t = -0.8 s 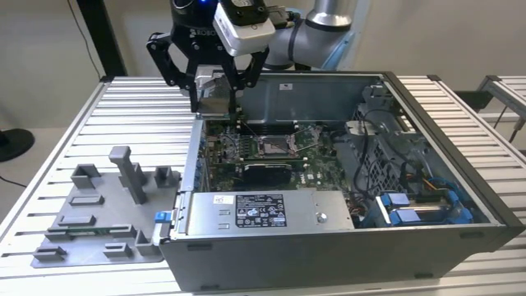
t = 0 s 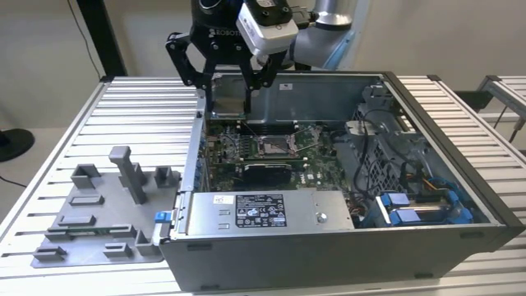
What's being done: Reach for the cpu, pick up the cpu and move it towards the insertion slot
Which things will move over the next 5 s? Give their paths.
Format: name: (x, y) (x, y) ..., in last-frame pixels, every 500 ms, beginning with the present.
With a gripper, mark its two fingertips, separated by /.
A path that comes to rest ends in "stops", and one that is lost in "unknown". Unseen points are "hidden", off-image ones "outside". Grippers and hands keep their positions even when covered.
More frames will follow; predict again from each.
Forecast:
square CPU chip: (228, 105) (242, 105) (255, 105) (268, 104) (277, 104) (286, 103) (293, 102) (299, 102) stops
black Robotiq gripper: (210, 111)/(247, 112) (223, 110)/(260, 111) (236, 110)/(273, 111) (250, 109)/(286, 110) (259, 109)/(295, 109) (269, 108)/(304, 109) (275, 107)/(311, 108) (281, 107)/(316, 108) stops

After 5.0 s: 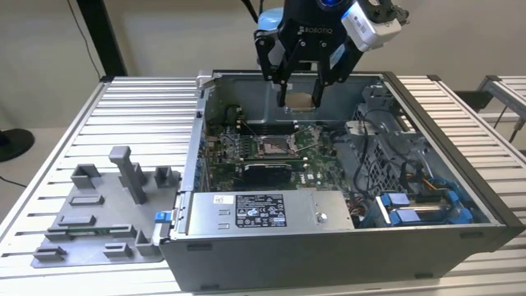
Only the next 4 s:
square CPU chip: (298, 100) (297, 95) (295, 89) (293, 83) (291, 78) (289, 73) (288, 69) (286, 66) (285, 63)
black Robotiq gripper: (281, 105)/(316, 106) (279, 100)/(314, 101) (278, 94)/(311, 95) (277, 88)/(309, 89) (275, 82)/(307, 83) (274, 78)/(305, 78) (273, 73)/(303, 74) (272, 70)/(301, 70) (271, 67)/(300, 68)

